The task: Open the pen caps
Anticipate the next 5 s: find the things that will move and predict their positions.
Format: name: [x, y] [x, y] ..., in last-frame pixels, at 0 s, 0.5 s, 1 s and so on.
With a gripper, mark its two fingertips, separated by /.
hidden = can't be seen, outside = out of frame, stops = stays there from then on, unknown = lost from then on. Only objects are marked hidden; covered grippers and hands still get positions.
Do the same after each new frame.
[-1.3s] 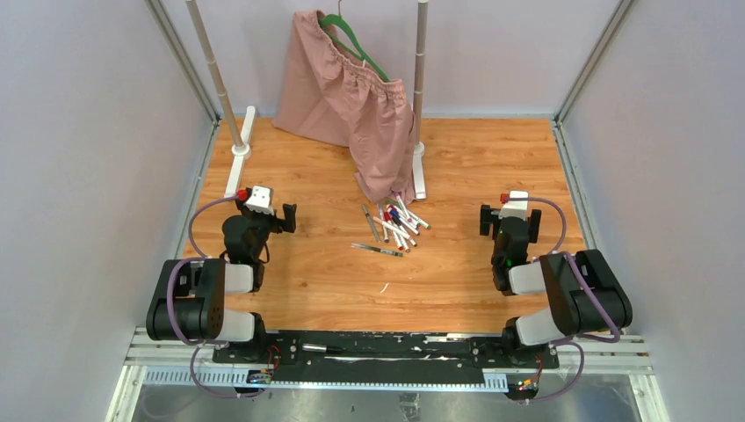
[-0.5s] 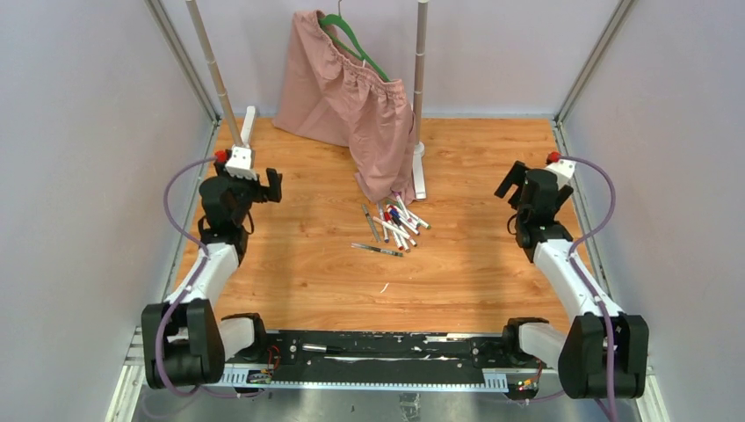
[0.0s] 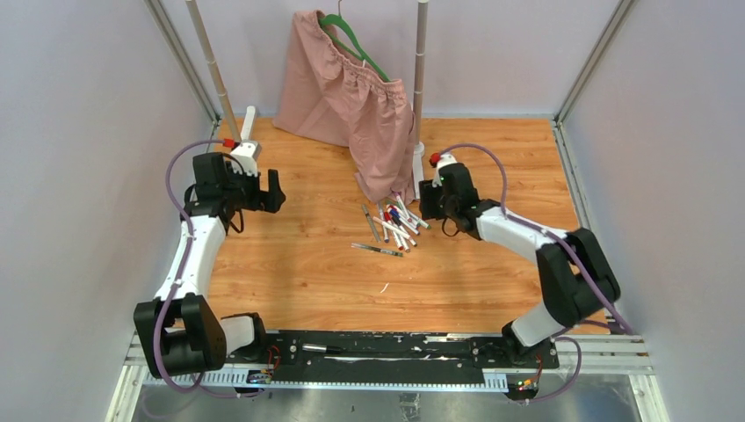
white marker with pink tip: [405, 211] [404, 209] [403, 208] [400, 215] [380, 244] [338, 249] [334, 260] [335, 258] hidden [339, 248] [344, 247]
pink pen cap: [397, 197] [396, 195] [394, 194] [390, 201] [367, 230] [321, 235] hidden hidden hidden hidden hidden
robot's left gripper: [255, 190]/[285, 196] [258, 203]/[287, 210] [259, 201]/[288, 210] [271, 203]/[296, 217] [297, 214]/[311, 249] [315, 229]/[314, 268] [318, 237]/[313, 262] [317, 249]/[316, 253] [319, 245]/[318, 249] [319, 240]/[319, 245] [322, 236]/[322, 240]
robot's right gripper: [421, 207]/[438, 203] [395, 207]/[404, 204] [398, 208]/[399, 207] [402, 216]/[405, 215] [378, 243]/[380, 241] [335, 253]/[336, 252] [329, 259]/[330, 258] [326, 261]/[329, 257] [318, 255]/[321, 251] [327, 258]/[328, 257] [332, 256]/[333, 255]

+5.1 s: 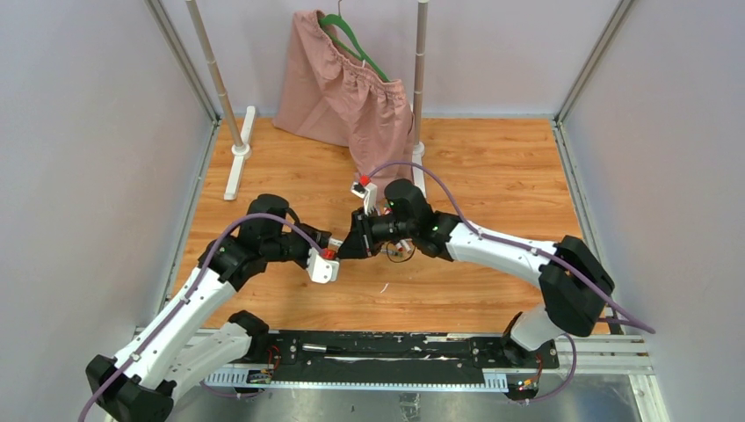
white marker with pink tip: [347, 246] hidden hidden hidden hidden [459, 244] stops
white marker with light green tip: hidden hidden [412, 217] [412, 217] [412, 217] [412, 217] [412, 217] [412, 218] [414, 223] [402, 228] [364, 255]
light green pen cap: hidden hidden [398, 209] [398, 209] [398, 209] [398, 209] [398, 209] [399, 209] [406, 209] [390, 213] [347, 242]
robot's left gripper: [327, 234]/[327, 239] [304, 229]/[303, 233] [307, 244]/[307, 248] [308, 248]/[309, 252] [309, 241]/[313, 256] [316, 209]/[327, 239] [313, 210]/[325, 240] [313, 214]/[325, 244] [312, 214]/[324, 244] [318, 224]/[325, 256] [337, 229]/[330, 267]
robot's right gripper: [338, 255]/[339, 254] [374, 265]/[376, 263] [447, 232]/[450, 232] [455, 239]/[459, 239] [452, 237]/[464, 238] [427, 208]/[440, 206] [413, 217]/[421, 215] [409, 218]/[416, 216] [415, 225]/[418, 224] [403, 229]/[405, 228] [361, 254]/[363, 253]

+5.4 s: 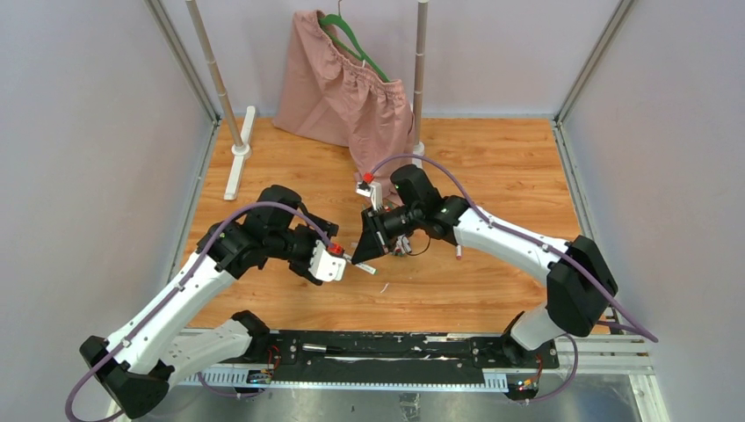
white marker with light green tip: [356, 262] [352, 260] [353, 255] [354, 255] [380, 257] [418, 245] hidden hidden hidden hidden [442, 241]
robot's left gripper: [336, 232]/[327, 262] [332, 246]/[330, 250] [330, 246]/[329, 249] [328, 244]/[327, 247] [305, 227]/[305, 230] [306, 230]/[307, 233] [307, 227]/[308, 230] [304, 218]/[310, 236] [298, 180]/[311, 201] [296, 197]/[312, 217] [295, 202]/[311, 222]
robot's right gripper: [353, 261]/[354, 260] [347, 258]/[348, 257] [339, 254]/[342, 252] [340, 253]/[341, 253] [369, 264]/[369, 264] [418, 230]/[418, 230] [438, 228]/[438, 228] [438, 232]/[448, 232] [424, 218]/[437, 216] [404, 221]/[413, 219] [400, 222]/[406, 220]

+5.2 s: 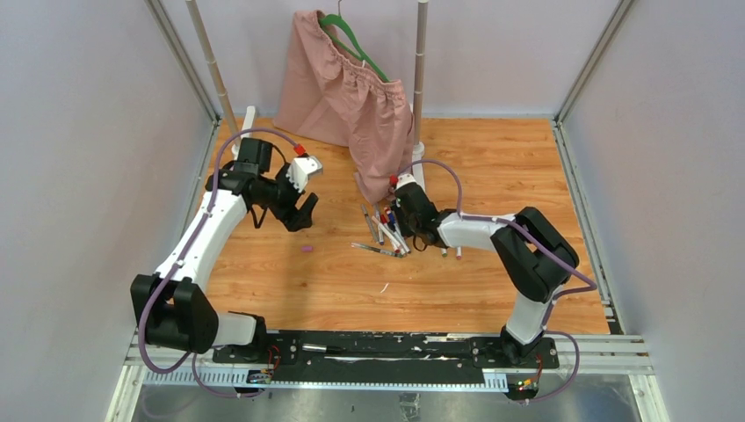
white marker with dark green tip: [400, 222] [406, 208] [369, 241] [350, 253] [347, 256] [353, 249] [370, 249] [407, 246] hidden hidden [431, 239]
dark green pen cap: [391, 207] [397, 194] [353, 229] hidden hidden hidden hidden hidden hidden hidden [304, 245]
robot's left gripper: [297, 204]/[312, 224] [308, 214]/[318, 239] [331, 229]/[325, 262] [331, 231]/[322, 255] [327, 242]/[325, 246] [326, 237]/[325, 242] [326, 226]/[325, 230] [304, 224]/[304, 228] [303, 239]/[303, 243] [303, 232]/[304, 247] [301, 188]/[309, 215]
robot's right gripper: [403, 223]/[404, 222] [410, 214]/[410, 214] [375, 246]/[375, 246] [351, 254]/[351, 254] [347, 257]/[349, 256] [336, 252]/[337, 251] [360, 253]/[361, 253] [400, 246]/[402, 245] [429, 233]/[431, 232] [426, 231]/[436, 230] [413, 231]/[424, 228]

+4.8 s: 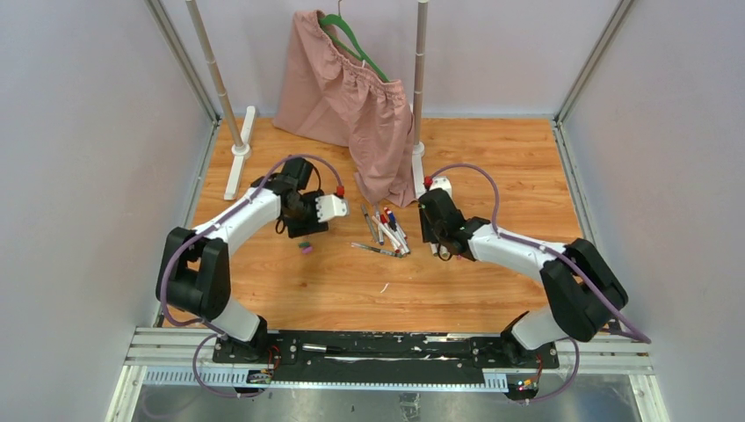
white marker with black tip: [402, 235] hidden hidden hidden hidden hidden [404, 237] [404, 237] [392, 232] [361, 238] hidden
black pen cap: [392, 224] hidden hidden hidden hidden hidden hidden hidden [378, 217] [348, 226] hidden
robot's left gripper: [303, 215]/[305, 234] [298, 197]/[309, 227] [297, 206]/[308, 236] [300, 206]/[311, 237] [303, 206]/[313, 238] [303, 207]/[312, 239] [303, 209]/[312, 240] [303, 209]/[312, 240] [309, 207]/[315, 241] [337, 219]/[325, 255] [334, 228]/[327, 242]
robot's right gripper: [426, 229]/[438, 228] [403, 236]/[413, 233] [400, 238]/[405, 237] [398, 229]/[401, 228] [402, 245]/[405, 244] [400, 246]/[406, 243] [404, 244]/[409, 242] [407, 246]/[410, 245] [400, 237]/[402, 236] [357, 241]/[358, 240] [345, 251]/[345, 251]

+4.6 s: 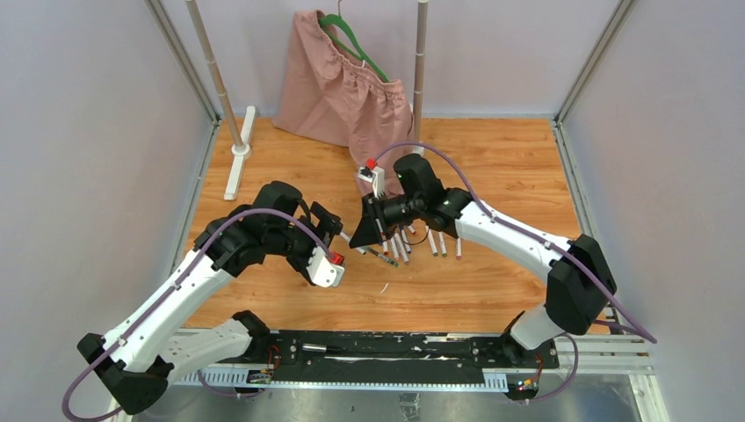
white marker with black tip: [350, 241] hidden hidden hidden [407, 246] hidden [449, 240] stops
black pen cap: [336, 230] hidden hidden hidden hidden hidden hidden [320, 248] stops
robot's left gripper: [340, 220]/[325, 253] [332, 230]/[328, 239] [331, 231]/[330, 235] [333, 230]/[332, 234] [305, 222]/[304, 226] [313, 244]/[313, 248] [315, 242]/[316, 251] [317, 222]/[320, 242] [311, 200]/[322, 228] [301, 206]/[315, 235] [300, 205]/[314, 235]
robot's right gripper: [350, 245]/[351, 244] [344, 251]/[345, 250] [338, 251]/[340, 249] [347, 253]/[347, 253] [391, 254]/[391, 254] [444, 238]/[445, 238] [447, 237]/[455, 237] [440, 224]/[455, 223] [414, 220]/[428, 217] [406, 221]/[416, 218] [409, 224]/[409, 224]

